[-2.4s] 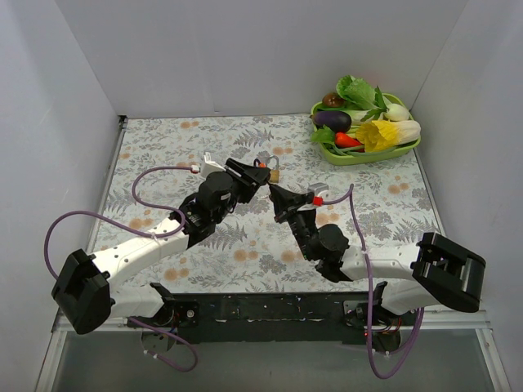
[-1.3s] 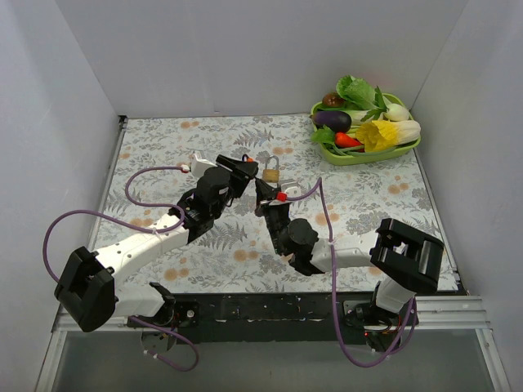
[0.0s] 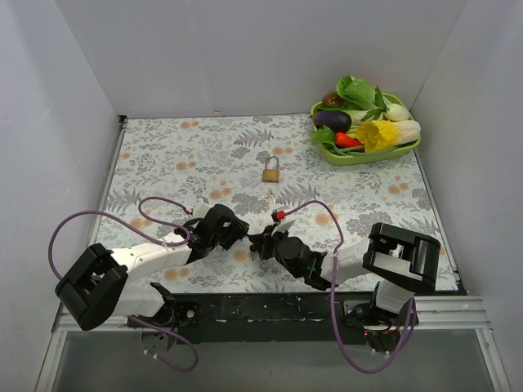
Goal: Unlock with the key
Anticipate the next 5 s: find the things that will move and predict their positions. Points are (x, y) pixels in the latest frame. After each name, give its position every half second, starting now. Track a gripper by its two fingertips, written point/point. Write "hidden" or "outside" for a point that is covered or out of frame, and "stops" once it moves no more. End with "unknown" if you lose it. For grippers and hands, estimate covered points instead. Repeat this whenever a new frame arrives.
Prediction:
black-headed keys: (252, 247) (253, 246) (255, 243) (255, 241) (256, 240) (258, 233) (258, 230) (257, 229) (265, 227) (274, 222) (284, 224)
robot's left gripper: (238, 236)/(246, 226) (236, 240)/(244, 231) (233, 243)/(249, 226) (205, 244)/(224, 223) (196, 191)/(217, 179) (211, 197)/(239, 205) (216, 202)/(237, 224) (229, 209)/(237, 236) (229, 180)/(250, 196) (223, 215)/(242, 204) (230, 220)/(247, 207)
robot's right gripper: (252, 234)/(252, 234) (251, 239)/(251, 239) (254, 234)/(254, 234) (254, 233)/(254, 233) (254, 232)/(254, 232) (258, 227)/(258, 227) (257, 222)/(257, 222) (257, 222)/(257, 222) (264, 221)/(264, 221) (275, 215)/(275, 215) (284, 218)/(284, 218)

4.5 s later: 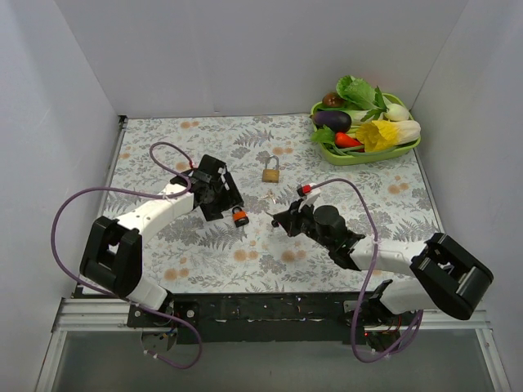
orange padlock: (239, 216) (239, 216) (239, 216) (243, 214) (253, 208) (260, 201) (262, 190) (263, 186) stops
black-headed keys: (275, 221) (284, 224) (288, 225) (291, 225) (292, 221) (284, 214) (285, 213) (288, 206) (283, 208) stops
robot's left gripper: (222, 216)/(241, 206) (230, 219)/(247, 206) (232, 225)/(248, 214) (237, 221)/(246, 216) (254, 218)/(263, 209) (260, 208)/(266, 199) (265, 192)/(270, 183) stops
robot's right gripper: (275, 215)/(275, 215) (284, 218)/(284, 218) (288, 219)/(288, 219) (290, 219)/(290, 219) (293, 216)/(293, 216) (279, 211)/(279, 211) (284, 214)/(284, 214) (289, 197)/(289, 197) (282, 202)/(282, 202) stops

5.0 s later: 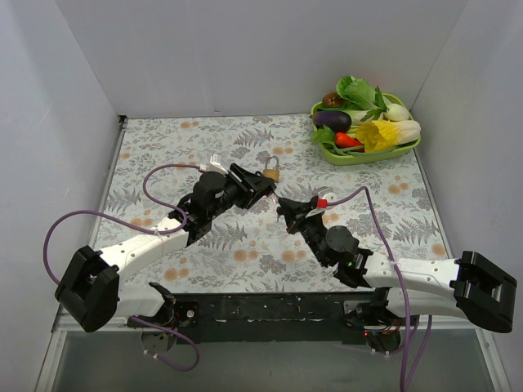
orange padlock: (264, 182) (263, 182) (262, 179) (259, 174) (257, 168) (257, 164) (255, 161) (255, 158) (253, 156) (253, 154) (257, 154)
black-headed keys: (279, 207) (278, 205) (276, 203) (274, 198) (272, 191) (271, 187) (266, 184) (263, 181) (261, 179) (258, 175) (266, 173)
robot's left gripper: (267, 189)/(272, 180) (267, 188)/(272, 180) (266, 186)/(271, 178) (263, 182)/(268, 173) (261, 175)/(266, 166) (260, 172)/(265, 163) (256, 168)/(261, 159) (256, 166)/(261, 157) (254, 165)/(259, 156) (253, 162)/(258, 153) (259, 163)/(263, 154)
robot's right gripper: (281, 198)/(281, 198) (280, 198)/(280, 198) (279, 194)/(279, 194) (274, 189)/(274, 189) (272, 182)/(272, 182) (270, 178)/(270, 178) (265, 175)/(265, 175) (264, 172)/(264, 172) (263, 170)/(263, 170) (258, 164)/(258, 164) (267, 165)/(267, 165)

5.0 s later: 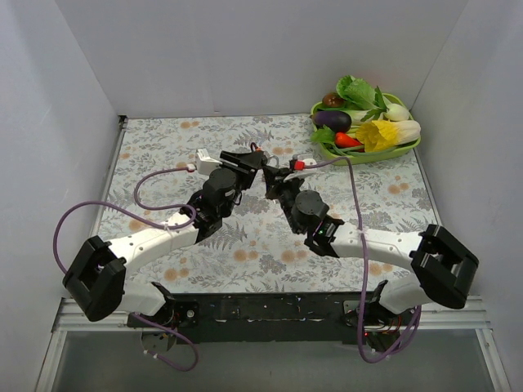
orange padlock: (257, 154) (259, 161) (258, 169) (257, 186) (248, 192) (243, 202) (239, 211) (238, 208) (236, 206) (243, 210) (251, 215)
black-headed keys: (266, 173) (272, 185) (274, 190) (275, 199) (262, 205) (258, 214) (255, 221) (257, 222) (257, 223) (260, 225) (267, 229)
robot's left gripper: (259, 163)/(263, 154) (263, 171)/(267, 163) (264, 177)/(267, 169) (260, 193)/(266, 185) (248, 194)/(254, 185) (239, 204)/(247, 197) (242, 212)/(249, 203) (243, 212)/(249, 203) (242, 210)/(248, 201) (237, 213)/(249, 193) (225, 203)/(241, 192)
robot's right gripper: (267, 165)/(267, 165) (273, 173)/(273, 173) (275, 179)/(275, 179) (279, 180)/(285, 179) (281, 184)/(291, 182) (263, 202)/(274, 193) (248, 213)/(257, 202) (242, 214)/(247, 208) (243, 208)/(245, 206) (246, 212)/(248, 210) (256, 219)/(258, 216)

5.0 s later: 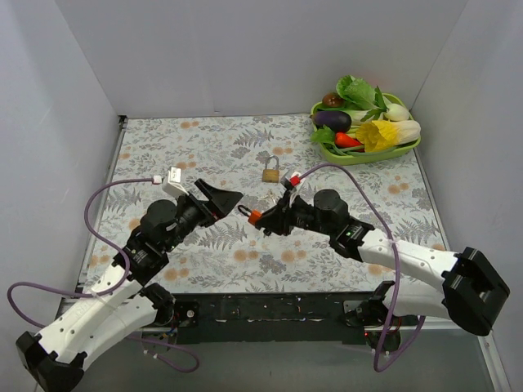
orange padlock: (252, 216) (266, 216) (266, 218) (267, 218) (268, 219) (268, 220) (270, 224) (272, 226) (274, 230) (275, 231) (275, 234)
black-headed keys: (267, 229) (283, 232) (286, 237) (287, 235) (287, 234) (289, 236) (288, 240) (289, 245) (292, 247) stops
robot's left gripper: (225, 202)/(242, 193) (238, 208)/(253, 216) (244, 211)/(256, 215) (248, 209)/(257, 211) (255, 207)/(263, 209) (254, 214)/(261, 218) (257, 213)/(265, 214) (259, 212)/(265, 213) (253, 217)/(260, 213) (265, 229)/(273, 217) (270, 227)/(277, 215)
robot's right gripper: (257, 219)/(259, 216) (273, 219)/(274, 217) (273, 221)/(274, 218) (273, 221)/(274, 219) (274, 222)/(274, 220) (275, 222)/(275, 220) (276, 227)/(276, 225) (277, 230)/(277, 228) (279, 234)/(279, 232) stops

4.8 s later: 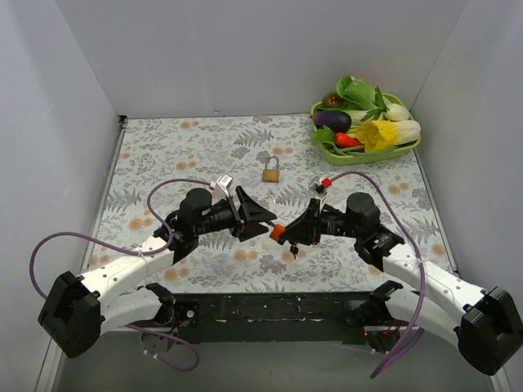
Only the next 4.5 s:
orange padlock: (275, 231) (274, 240) (274, 242) (274, 243) (279, 247) (287, 243) (298, 229) (306, 217) stops
black-headed keys: (293, 248) (291, 255) (291, 256) (290, 259) (291, 264) (295, 262) (302, 251) (308, 238) stops
robot's left gripper: (268, 228)/(276, 216) (272, 225)/(278, 215) (271, 227)/(274, 222) (273, 231)/(277, 228) (276, 237)/(280, 235) (281, 226)/(293, 224) (264, 212)/(285, 210) (256, 206)/(279, 203) (249, 208)/(273, 205) (249, 205)/(274, 202)
robot's right gripper: (280, 234)/(281, 231) (278, 242)/(279, 240) (279, 244)/(279, 242) (278, 246)/(279, 244) (282, 251)/(284, 250) (287, 251)/(288, 251) (300, 233)/(302, 234) (306, 219)/(309, 221) (303, 214)/(312, 218) (315, 213)/(329, 217)

